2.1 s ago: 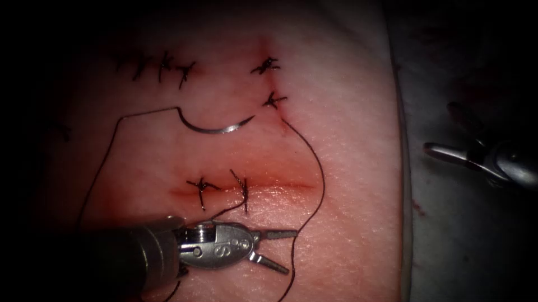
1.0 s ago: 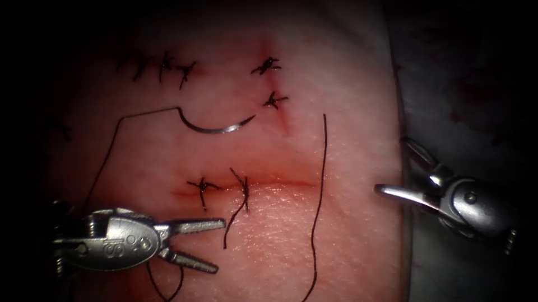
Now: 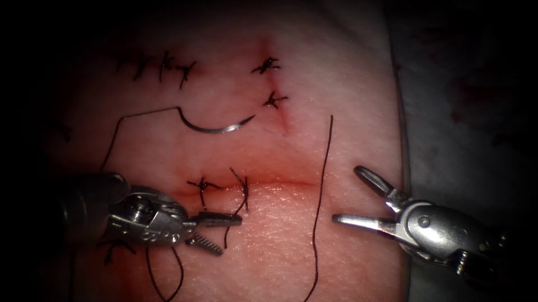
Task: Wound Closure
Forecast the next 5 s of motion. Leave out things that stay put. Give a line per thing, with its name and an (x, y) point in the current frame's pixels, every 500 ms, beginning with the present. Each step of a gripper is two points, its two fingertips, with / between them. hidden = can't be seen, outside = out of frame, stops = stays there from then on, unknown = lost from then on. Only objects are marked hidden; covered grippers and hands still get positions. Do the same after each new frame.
short black suture tail: (231, 223) (235, 222) (234, 215) (235, 210) (235, 213) (235, 216) (239, 228) (256, 250) (323, 259) (390, 268) (406, 271)
left gripper: (241, 220)/(222, 253) (244, 226)/(241, 234) (241, 216)/(239, 225) (241, 209)/(238, 218) (242, 214)/(239, 223) (243, 219)/(240, 228) (248, 230)/(246, 241) (265, 253)/(262, 265) (332, 253)/(327, 277) (399, 253)/(391, 289) (384, 245)/(375, 289)
right gripper: (356, 169)/(333, 219) (349, 175)/(327, 223) (298, 178)/(282, 224) (250, 180)/(238, 224) (227, 177)/(218, 218) (203, 174)/(198, 211) (197, 190)/(198, 200) (279, 169)/(266, 221) (368, 144)/(349, 189) (457, 118)/(432, 158) (469, 111)/(436, 153)

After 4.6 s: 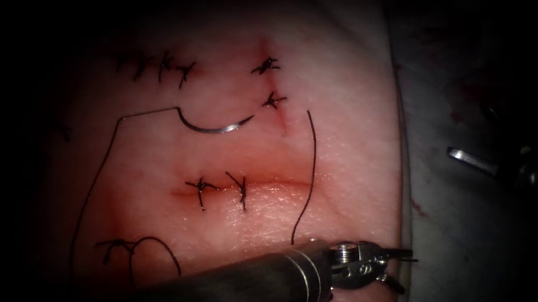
curved suture needle: (213, 128) (213, 128) (213, 128) (213, 128) (213, 128) (213, 128) (213, 122) (215, 123) (223, 155) (214, 173) (198, 169)
long black suture thread: (166, 232) (167, 231) (167, 231) (167, 231) (167, 231) (167, 231) (169, 227) (171, 222) (177, 218) stops
left gripper: (413, 253)/(404, 291) (377, 243)/(367, 288) (316, 226)/(307, 278) (245, 143)/(243, 210) (227, 95)/(240, 155) (231, 104)/(243, 146) (237, 120)/(242, 146) (245, 142)/(243, 154) (252, 188)/(248, 203) (237, 220)/(232, 237) (217, 219)/(213, 237)
right gripper: (475, 113)/(448, 152) (467, 111)/(433, 153) (446, 126)/(414, 178) (419, 154)/(390, 209) (412, 176)/(382, 229) (411, 184)/(381, 237) (395, 183)/(365, 237) (371, 177)/(347, 230) (328, 156)/(322, 197) (258, 151)/(259, 180) (215, 149)/(219, 172)

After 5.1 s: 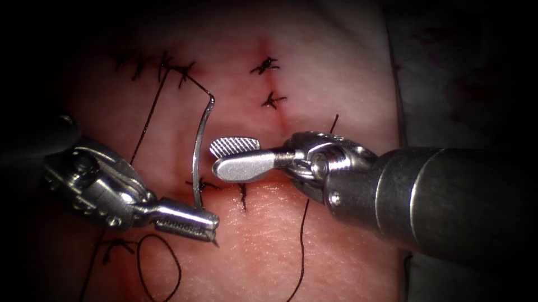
curved suture needle: (198, 169) (200, 172) (202, 174) (208, 175) (246, 165) (277, 150) (285, 143) (288, 141) (284, 142) (285, 157) (287, 175)
long black suture thread: (177, 215) (179, 216) (180, 216) (181, 216) (194, 203) (205, 190) (208, 190) (209, 193) (207, 197) (206, 207) (206, 219)
left gripper: (218, 220)/(214, 237) (221, 224)/(217, 241) (225, 228)/(220, 250) (225, 217)/(212, 287) (239, 190)/(230, 263) (259, 195)/(259, 225) (275, 200)/(275, 211) (283, 205)/(283, 210) (279, 219)/(279, 225) (270, 231)/(270, 236) (260, 241)/(260, 247)
right gripper: (210, 148)/(214, 169) (190, 146)/(193, 165) (174, 147)/(176, 162) (178, 157)/(179, 162) (221, 136)/(221, 144) (259, 111)/(256, 123) (269, 103)/(266, 115) (274, 100)/(270, 113) (270, 100)/(266, 114) (271, 120)/(266, 134) (273, 145)/(267, 158)

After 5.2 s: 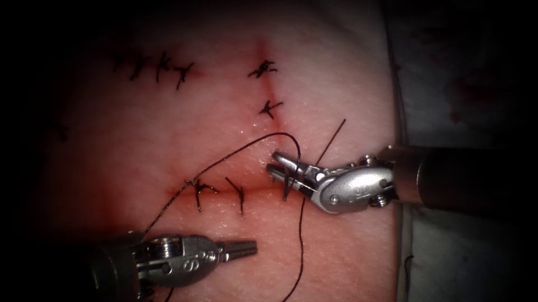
curved suture needle: (288, 182) (267, 196) (263, 206) (260, 212) (260, 211) (265, 210) (270, 203) (277, 200) (280, 196) (277, 184) (276, 180)
long black suture thread: (206, 224) (198, 227) (196, 230) (195, 233) (195, 234) (197, 234) (203, 233) (208, 234) (209, 233) (208, 226) (208, 224)
left gripper: (256, 245)/(256, 251) (254, 246)/(254, 251) (241, 245)/(241, 251) (236, 245)/(236, 251) (235, 245)/(235, 251) (237, 244)/(237, 250) stops
right gripper: (274, 155)/(267, 168) (257, 167)/(251, 180) (254, 177)/(249, 190) (251, 182)/(245, 196) (252, 182)/(246, 195) (259, 177)/(253, 191) (266, 173)/(260, 187) (273, 169)/(266, 193) (287, 178)/(274, 215) (301, 194)/(284, 236) (285, 159)/(273, 202)

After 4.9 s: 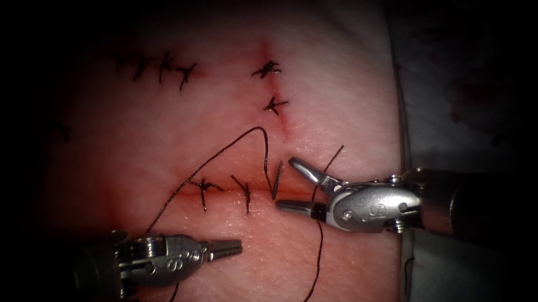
curved suture needle: (277, 180) (276, 180) (275, 178) (276, 186) (292, 198) (291, 206) (266, 209) (282, 205) (268, 206) (260, 203) (264, 190)
long black suture thread: (208, 224) (208, 223) (207, 222) (206, 225) (212, 232) (212, 235) (200, 237) (207, 232) (200, 234) (197, 233) (199, 227)
left gripper: (241, 243)/(241, 250) (240, 245)/(240, 252) (239, 247)/(239, 254) (239, 249)/(240, 255) (240, 249)/(240, 256) (243, 246)/(243, 253) (261, 237)/(261, 242) (261, 248)/(261, 255) stops
right gripper: (290, 160)/(277, 204) (266, 152)/(259, 194) (262, 153)/(257, 177) (261, 162)/(259, 175) (274, 177)/(272, 189) (272, 186)/(270, 200) (254, 189)/(251, 201) (266, 184)/(263, 197) (258, 183)/(253, 197) (256, 178)/(251, 192) (263, 167)/(258, 179)

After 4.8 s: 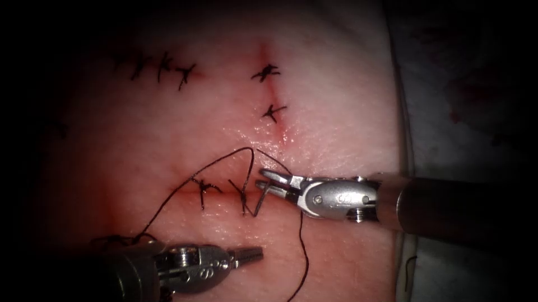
curved suture needle: (261, 197) (267, 179) (271, 168) (273, 166) (286, 171) (290, 175) (280, 177) (273, 181) (273, 184) stops
long black suture thread: (198, 231) (200, 222) (202, 217) (202, 215) (211, 219) (220, 221) (227, 219) (230, 220) (228, 223) stops
left gripper: (261, 250)/(262, 256) (263, 249)/(263, 256) (263, 249)/(264, 256) (263, 248)/(263, 255) (263, 248)/(264, 254) (267, 242)/(268, 249) (277, 229)/(278, 235) (283, 226)/(284, 232) (285, 235)/(286, 241) (285, 238)/(286, 244) (282, 240)/(282, 247)
right gripper: (261, 171)/(256, 184) (266, 160)/(261, 172) (268, 153)/(264, 166) (269, 152)/(264, 166) (289, 153)/(275, 178) (316, 151)/(297, 185) (352, 144)/(335, 185) (379, 124)/(363, 173) (387, 92)/(371, 145) (364, 96)/(350, 147) (303, 147)/(299, 190)

